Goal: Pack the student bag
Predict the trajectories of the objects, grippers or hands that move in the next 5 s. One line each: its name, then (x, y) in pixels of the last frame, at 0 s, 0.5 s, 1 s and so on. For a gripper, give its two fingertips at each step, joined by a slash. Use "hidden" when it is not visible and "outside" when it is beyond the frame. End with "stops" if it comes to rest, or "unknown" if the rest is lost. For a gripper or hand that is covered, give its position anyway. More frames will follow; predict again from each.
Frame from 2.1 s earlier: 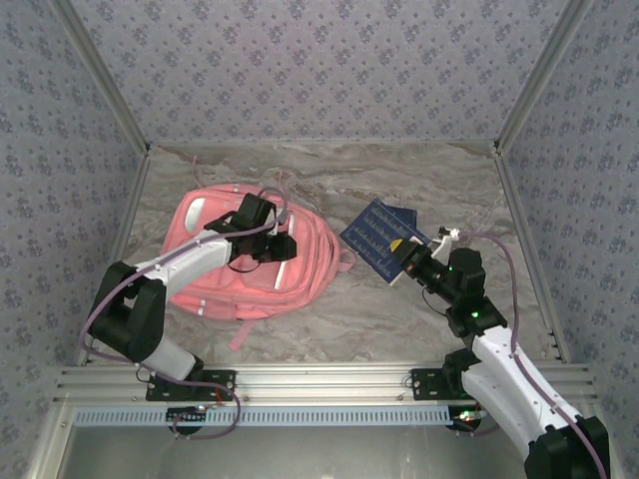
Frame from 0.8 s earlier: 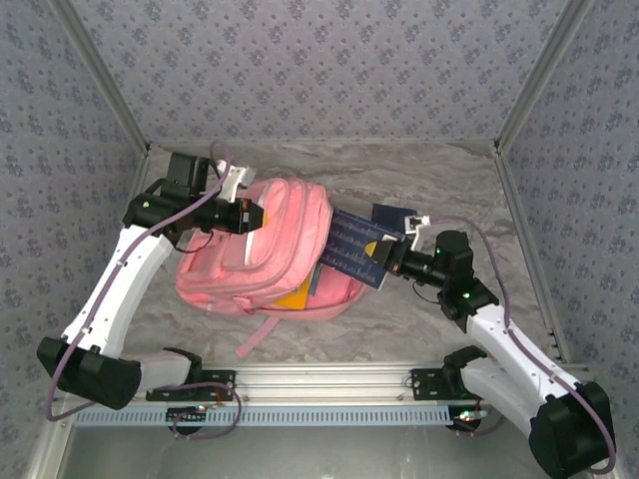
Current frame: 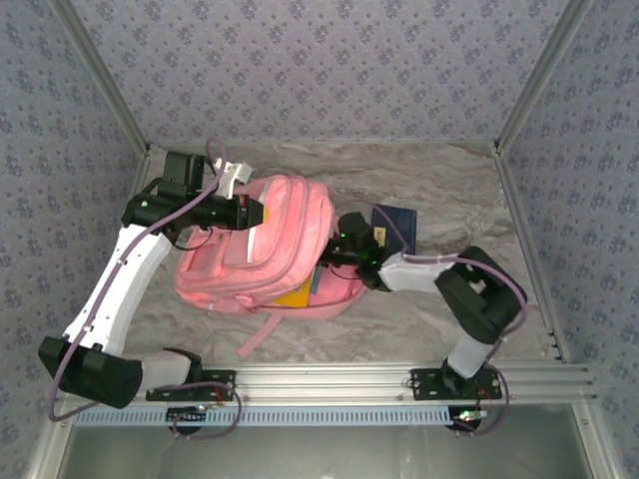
pink backpack: (265, 249) (266, 247) (264, 246) (253, 249) (251, 255) stops
navy book with yellow label: (392, 235) (392, 235) (392, 235) (392, 235) (392, 235) (392, 235) (392, 235) (380, 236) (373, 238) stops
robot's left gripper: (268, 214)/(268, 214) (262, 209)/(262, 209) (252, 208)/(252, 208) (256, 217)/(256, 217) (261, 226)/(273, 226) (328, 210)/(341, 210) (352, 223)/(360, 221) (359, 225)/(359, 225) (359, 228)/(359, 228) (357, 229)/(357, 229) (347, 229)/(357, 226)
robot's right gripper: (285, 246)/(286, 247) (264, 250)/(287, 255) (319, 246)/(349, 246) (374, 221)/(406, 226) (383, 224)/(415, 229) (397, 218)/(419, 234) (394, 218)/(414, 233) (383, 219)/(403, 233) (377, 222)/(392, 240) (381, 219)/(396, 236) (380, 234)/(400, 248)

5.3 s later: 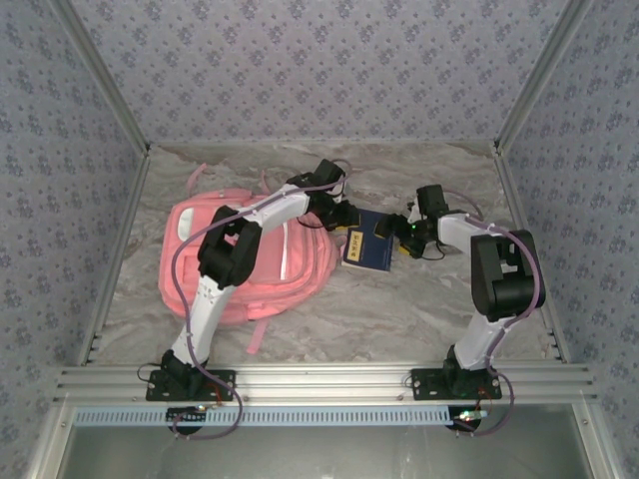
navy book with yellow label: (369, 241) (369, 241) (371, 239) (373, 236) (372, 224) (371, 209) (370, 212) (370, 221) (368, 226) (367, 227) (349, 214)
robot's left gripper: (346, 227)/(355, 225) (345, 227)/(355, 225) (351, 228)/(359, 226) (361, 224)/(366, 222) (367, 224)/(367, 224) (361, 194)/(361, 194) (360, 201)/(360, 201) (338, 210)/(350, 203) (340, 224)/(350, 215) (355, 218)/(356, 217) (332, 209)/(332, 208)
robot's right gripper: (377, 234)/(398, 248) (377, 234)/(397, 248) (374, 233)/(394, 247) (374, 233)/(394, 247) (375, 232)/(397, 248) (392, 213)/(411, 232) (369, 198)/(369, 212) (370, 212)/(370, 214) (369, 215)/(369, 216) (368, 217)/(368, 218) (384, 211)/(386, 224)

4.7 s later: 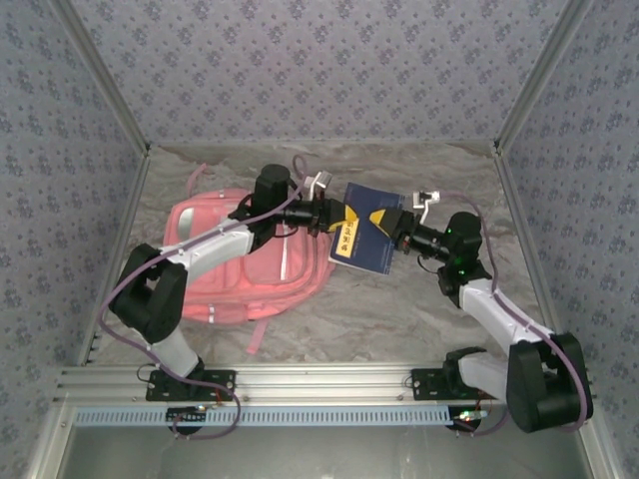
pink backpack: (248, 255) (248, 255) (248, 255) (248, 255) (248, 255) (248, 255) (248, 255) (248, 255) (248, 255) (253, 256) (276, 255)
navy book with yellow label: (366, 229) (337, 204) (332, 195) (334, 203) (350, 209) (365, 215) (380, 222) (379, 242) (380, 254) (388, 255) (398, 253)
robot's left gripper: (354, 219)/(355, 218) (317, 198)/(318, 197) (317, 196)/(317, 194) (320, 205)/(321, 203) (319, 204)/(319, 203) (315, 211)/(317, 205) (281, 218)/(296, 213) (278, 248)/(293, 242) (288, 244)/(300, 240) (294, 242)/(294, 242) (328, 236)/(328, 236)
robot's right gripper: (371, 216)/(372, 222) (389, 214)/(389, 228) (354, 221)/(358, 236) (345, 204)/(347, 214) (344, 206)/(347, 214) (346, 214)/(347, 215) (388, 229)/(389, 231) (385, 250)/(387, 251) (389, 256)/(390, 258) (391, 260)/(393, 261) (427, 252)/(429, 253)

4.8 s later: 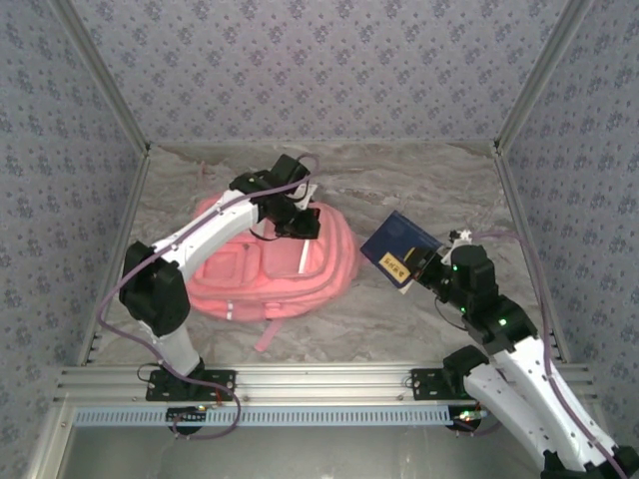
pink backpack: (271, 256) (283, 253) (296, 250) (298, 250) (298, 249) (297, 247) (304, 250) (306, 250) (309, 247) stops
navy book with lines of text: hidden hidden (306, 283) (307, 283) (310, 282) (310, 281) (314, 284) (323, 285) hidden (332, 276) (332, 276)
navy book with yellow label: (402, 250) (392, 257) (382, 264) hidden hidden hidden hidden hidden hidden hidden hidden
robot's left gripper: (315, 236)/(315, 236) (309, 221)/(309, 221) (304, 218)/(304, 218) (305, 216)/(305, 216) (308, 214)/(308, 214) (303, 210)/(303, 210) (306, 210)/(306, 210) (345, 221)/(345, 221) (334, 211)/(346, 209) (285, 250)/(306, 245) (303, 237)/(317, 233)
robot's right gripper: (409, 254)/(410, 256) (439, 254)/(442, 255) (386, 263)/(387, 264) (350, 259)/(351, 260) (310, 249)/(314, 252) (309, 240)/(325, 250) (378, 250)/(395, 257) (378, 275)/(382, 275) (337, 297)/(342, 295) (349, 287)/(353, 285) (361, 285)/(365, 284)

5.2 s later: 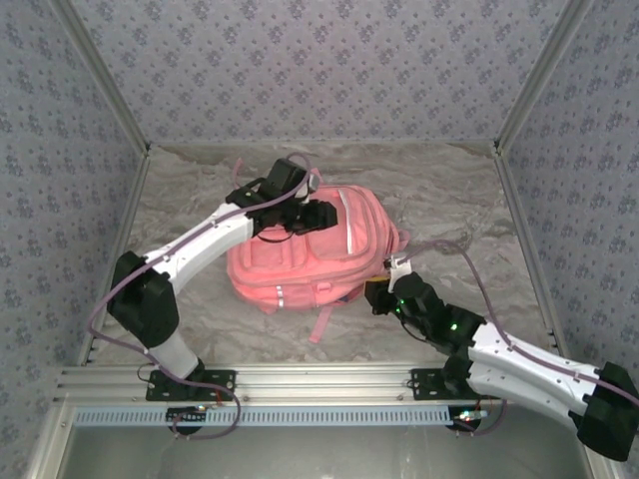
pink backpack: (310, 246) (310, 246) (311, 246) (312, 245) (312, 238) (313, 234) (313, 234) (313, 234) (313, 238) (311, 236) (306, 234)
navy book with lines of text: (332, 276) (332, 276) (332, 276) (332, 275) (334, 268) (336, 262) (336, 259) (337, 256) hidden hidden hidden
robot's left gripper: (322, 226)/(335, 222) (346, 234)/(359, 230) (357, 227)/(362, 225) (362, 230)/(362, 230) (348, 201)/(348, 201) (341, 195)/(341, 195) (340, 196)/(340, 196) (342, 200)/(342, 200) (340, 219)/(351, 214) (276, 281)/(293, 270) (257, 294)/(270, 278)
robot's right gripper: (367, 282)/(371, 281) (370, 283)/(374, 282) (370, 288)/(374, 288) (368, 287)/(372, 287) (340, 300)/(345, 295) (326, 305)/(330, 299) (320, 297)/(328, 287) (319, 291)/(326, 282) (323, 283)/(323, 283) (322, 283)/(322, 283) (312, 282)/(312, 282)

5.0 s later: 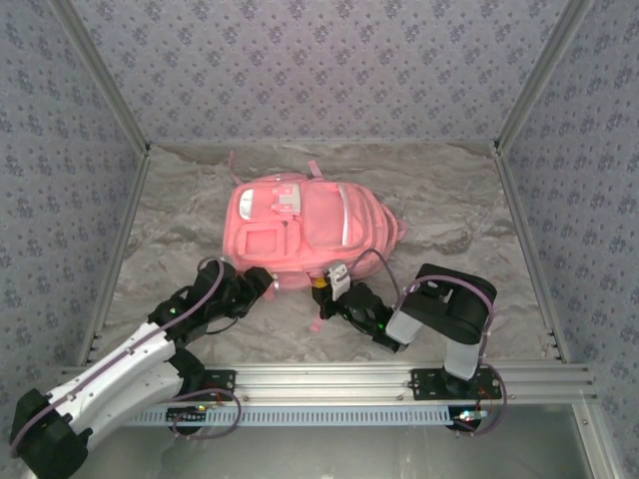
pink backpack: (306, 234) (305, 234) (305, 234) (305, 234) (305, 233) (304, 230) (301, 227) (299, 224) (295, 222) stops
robot's left gripper: (257, 294)/(270, 278) (260, 283)/(261, 280) (252, 278)/(252, 278) (253, 279)/(253, 279) (256, 278)/(256, 278) (258, 276)/(258, 276) (256, 275)/(256, 275) stops
robot's right gripper: (312, 282)/(312, 282) (308, 286)/(308, 285) (302, 299)/(304, 296) (306, 288)/(308, 287) (304, 287)/(310, 281) (302, 278)/(307, 274) (307, 267)/(307, 267) (315, 270)/(315, 270) (301, 269)/(307, 268) stops

